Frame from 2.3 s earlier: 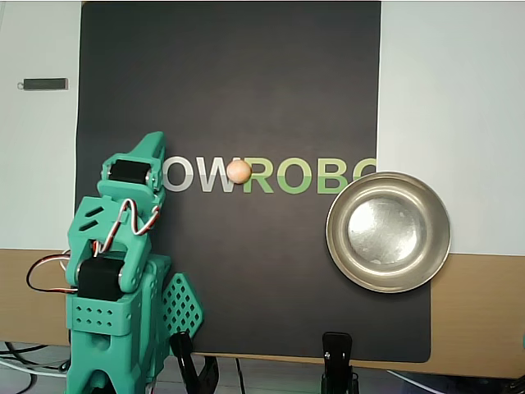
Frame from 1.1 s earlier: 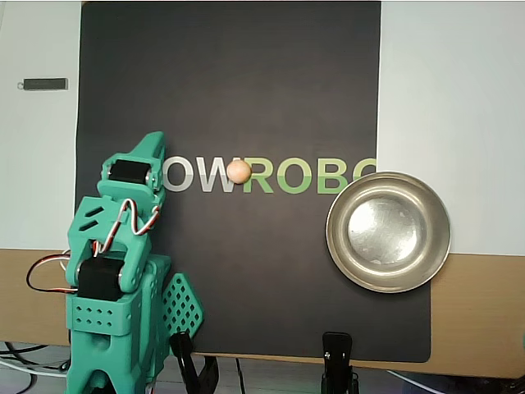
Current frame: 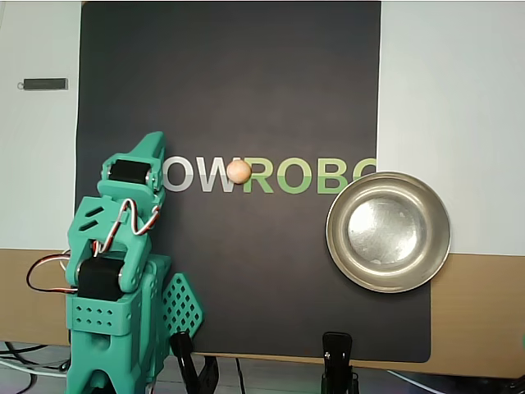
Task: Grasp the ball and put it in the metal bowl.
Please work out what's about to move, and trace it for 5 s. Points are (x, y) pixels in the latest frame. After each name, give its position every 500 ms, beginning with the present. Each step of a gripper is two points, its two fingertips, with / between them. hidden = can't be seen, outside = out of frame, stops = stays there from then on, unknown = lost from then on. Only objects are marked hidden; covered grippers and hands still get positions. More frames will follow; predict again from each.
green robot gripper: (157, 133)/(161, 140) (157, 133)/(161, 140) (156, 133)/(159, 140) (148, 130)/(152, 137) (141, 127)/(144, 135) (144, 130)/(147, 137) (160, 140)/(163, 147) (180, 150)/(184, 157) (190, 154)/(194, 161) (201, 159)/(204, 166) (210, 167)/(214, 173)

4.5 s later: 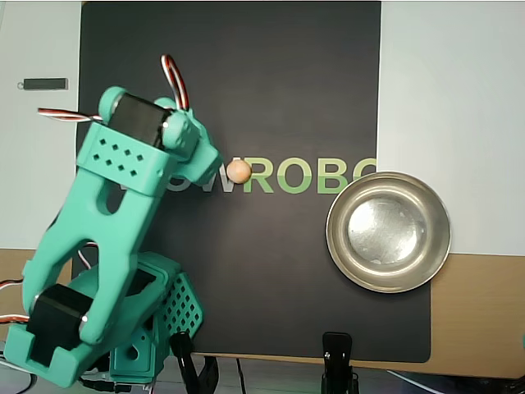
green robot gripper: (201, 159)/(204, 166) (210, 167)/(214, 173) (217, 171)/(221, 178) (221, 172)/(225, 180) (219, 166)/(226, 180) (219, 162)/(231, 180) (219, 157)/(235, 180) (220, 158)/(236, 181) (224, 156)/(241, 180) (227, 156)/(245, 180) (228, 157)/(245, 181)

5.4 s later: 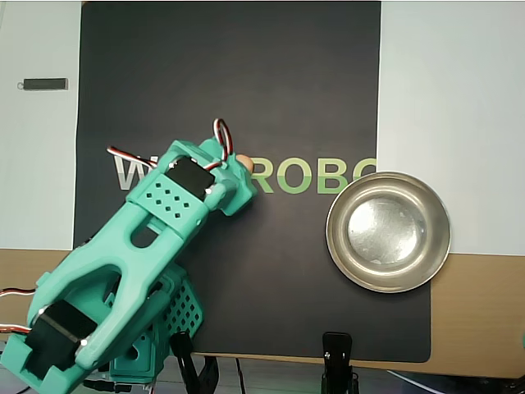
green robot gripper: (228, 157)/(245, 181) (229, 155)/(246, 179) (233, 152)/(250, 176) (237, 150)/(254, 174) (237, 153)/(252, 174) (238, 156)/(250, 173) (240, 156)/(251, 172) (247, 151)/(259, 167) (269, 163)/(280, 181) (294, 187)/(302, 206) (323, 210)/(329, 229)

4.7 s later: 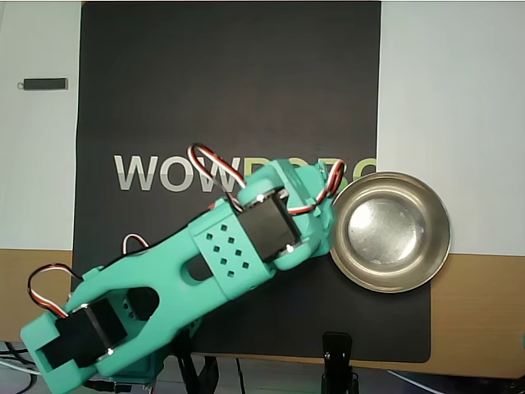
green robot gripper: (304, 198)/(312, 217) (336, 218)/(340, 238) (360, 230)/(363, 250) (371, 228)/(374, 248) (379, 225)/(382, 244) (386, 222)/(389, 241) (386, 222)/(389, 241) (386, 222)/(389, 241) (385, 219)/(389, 241) (384, 214)/(389, 241) (384, 210)/(389, 241)

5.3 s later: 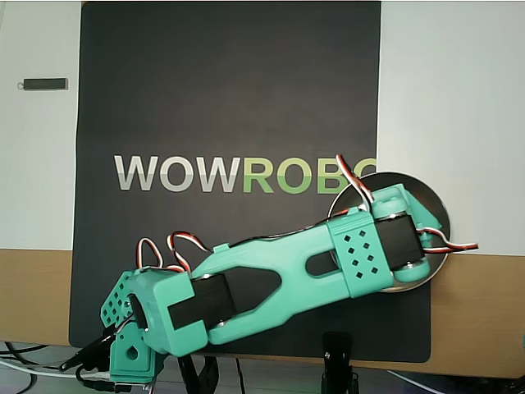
green robot gripper: (384, 210)/(389, 241) (384, 210)/(389, 241) (378, 202)/(385, 233) (348, 178)/(359, 206) (293, 145)/(310, 171) (199, 134)/(220, 154) (157, 125)/(172, 143) (144, 115)/(152, 128) (142, 107)/(147, 116) (139, 97)/(143, 105) (139, 105)/(143, 113)

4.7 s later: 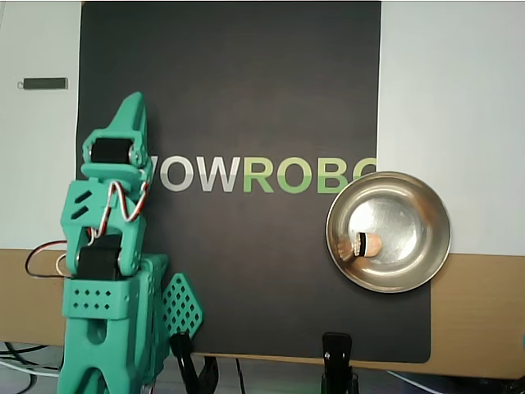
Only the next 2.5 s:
green robot gripper: (137, 93)/(140, 101) (141, 114)/(144, 121) (145, 127)/(148, 133) stops

